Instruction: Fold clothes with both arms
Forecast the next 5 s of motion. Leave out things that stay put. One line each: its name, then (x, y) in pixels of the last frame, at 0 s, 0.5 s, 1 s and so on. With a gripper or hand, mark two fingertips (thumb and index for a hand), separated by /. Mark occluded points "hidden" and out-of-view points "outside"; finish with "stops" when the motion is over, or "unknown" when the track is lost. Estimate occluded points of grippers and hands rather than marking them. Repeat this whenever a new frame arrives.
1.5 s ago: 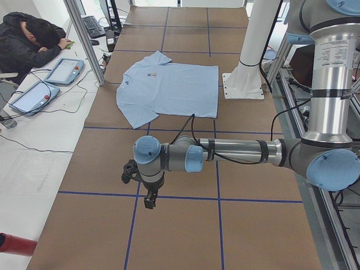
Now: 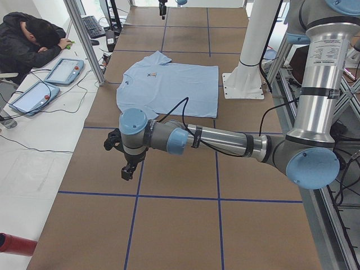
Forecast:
human hand on the left: (43, 49)/(38, 52) (43, 49)/(38, 52) (43, 49)/(38, 52) (43, 49)/(38, 52) outside outside outside outside outside (21, 52)/(15, 44) (21, 52)/(14, 44)
human hand on the right: (67, 44)/(73, 43) (67, 44)/(72, 43) (67, 44)/(72, 43) (62, 41)/(66, 39) (45, 28)/(45, 23) (33, 23)/(30, 14) (29, 30)/(26, 19) (34, 37)/(31, 28) (43, 44)/(41, 38) (53, 51)/(50, 48) (53, 51)/(50, 48)
robot's left gripper: (130, 177)/(142, 160) (120, 174)/(132, 157) (119, 176)/(131, 159) stops
robot's right gripper: (164, 20)/(162, 16) (158, 39)/(156, 35) (159, 53)/(158, 49) (160, 55)/(160, 50) (159, 54)/(159, 49) (159, 54)/(159, 52) (159, 54)/(158, 52) (157, 53)/(157, 53) (158, 58)/(158, 58) (153, 67)/(153, 67) (145, 72)/(145, 72)

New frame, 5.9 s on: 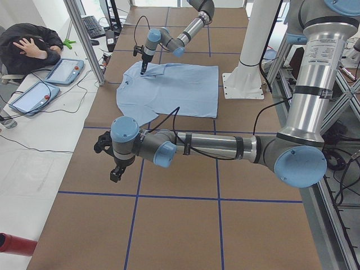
human hand on the right: (53, 51)/(50, 48) (51, 46)/(52, 46) (50, 42)/(54, 43) (48, 38)/(56, 40) (50, 39)/(58, 40) (53, 40)/(61, 40) stops
robot's left gripper: (118, 178)/(130, 161) (115, 168)/(124, 151) (122, 144)/(127, 127) (130, 130)/(133, 116) (128, 130)/(131, 118) (132, 131)/(134, 119) (134, 130)/(136, 120) (133, 130)/(135, 122) (134, 128)/(135, 124) (134, 123)/(134, 123) (135, 106)/(135, 106)
robot's right gripper: (142, 74)/(142, 72) (143, 75)/(144, 68) (149, 65)/(151, 58) (154, 53)/(156, 46) (159, 40)/(159, 33) (161, 38)/(161, 31) (161, 39)/(161, 32) stops

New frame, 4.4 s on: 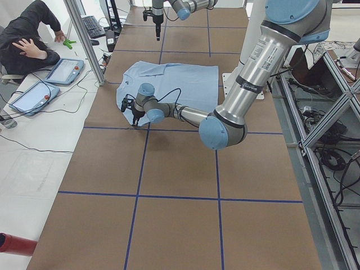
human hand on the left: (20, 53)/(12, 43) (20, 54)/(12, 44) (20, 54)/(12, 44) (20, 55)/(12, 45) (20, 55)/(12, 46) (20, 55)/(13, 48) (20, 55)/(14, 50) (20, 55)/(16, 52) (23, 57)/(19, 55) (26, 60)/(23, 58) (43, 46)/(40, 45)
robot's left gripper: (134, 125)/(134, 125) (133, 112)/(133, 111) (141, 93)/(141, 93) (140, 90)/(140, 89) (135, 90)/(135, 83) (141, 97)/(142, 86) (152, 102)/(154, 90) (157, 104)/(160, 93) stops
robot's right gripper: (159, 40)/(159, 34) (159, 40)/(159, 33) (159, 40)/(159, 33) (159, 40)/(159, 33) (159, 40)/(159, 33) (161, 40)/(162, 33) (178, 47)/(180, 42) (198, 59)/(199, 53) (209, 66)/(209, 60) (212, 70)/(212, 63) (213, 71)/(213, 64)

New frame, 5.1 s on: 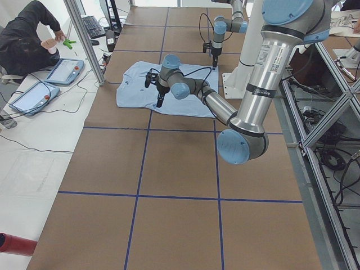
human hand on the left: (44, 45)/(42, 44) (33, 40)/(33, 35) (31, 39)/(31, 33) (33, 41)/(32, 35) (35, 43)/(33, 36) stops
robot's left gripper: (158, 107)/(161, 95) (158, 106)/(161, 95) (158, 106)/(161, 94) (160, 109)/(162, 97) (181, 114)/(180, 101) (204, 116)/(201, 105) (208, 120)/(205, 109) (212, 120)/(209, 110) (213, 120)/(210, 112) (213, 117)/(212, 114) (214, 116)/(214, 115)

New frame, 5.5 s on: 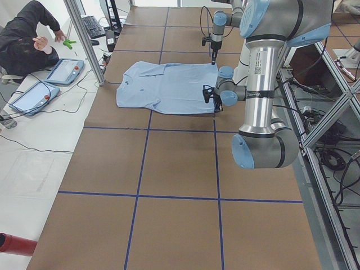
light blue t-shirt: (169, 88) (177, 86) (184, 84) (191, 84) (190, 85) (182, 86) (175, 87) (173, 88) (171, 88) stops
robot's left gripper: (216, 111)/(216, 111) (225, 102)/(224, 102) (230, 98)/(230, 97) (242, 91)/(242, 90) (236, 90)/(236, 90) (218, 92)/(218, 92) (185, 96)/(185, 96) (169, 100)/(169, 100) (159, 106)/(159, 106) (151, 109)/(151, 109) (151, 109)/(151, 109)
robot's right gripper: (213, 65)/(213, 65) (215, 59)/(215, 59) (219, 49)/(219, 48) (225, 45)/(225, 45) (218, 46)/(218, 46) (199, 46)/(199, 45) (179, 48)/(179, 48) (166, 49)/(166, 49) (156, 55)/(156, 55) (153, 58)/(153, 58) (153, 59)/(154, 59)

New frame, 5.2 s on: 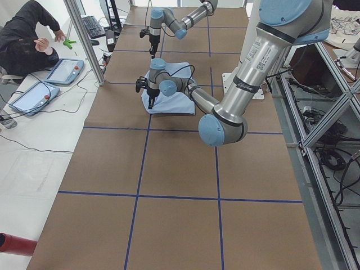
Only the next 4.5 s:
light blue t-shirt: (169, 89) (169, 89) (169, 90) (169, 90) (169, 90) (169, 90) (175, 85) (183, 79) (190, 74) (193, 75)
robot's left gripper: (150, 109)/(151, 108) (150, 109)/(151, 107) (150, 110)/(151, 101) (150, 105)/(152, 95) (150, 103)/(151, 93) (150, 103)/(151, 93) (150, 103)/(151, 93) (149, 103)/(151, 93) (150, 102)/(151, 92) (155, 99)/(156, 88)
robot's right gripper: (153, 59)/(153, 59) (152, 60)/(155, 57) (155, 59)/(159, 55) (174, 61)/(176, 57) (183, 66)/(185, 60) (185, 66)/(186, 63) (187, 64)/(187, 64) (199, 57)/(199, 57) (217, 55)/(217, 55) (217, 56)/(216, 53)

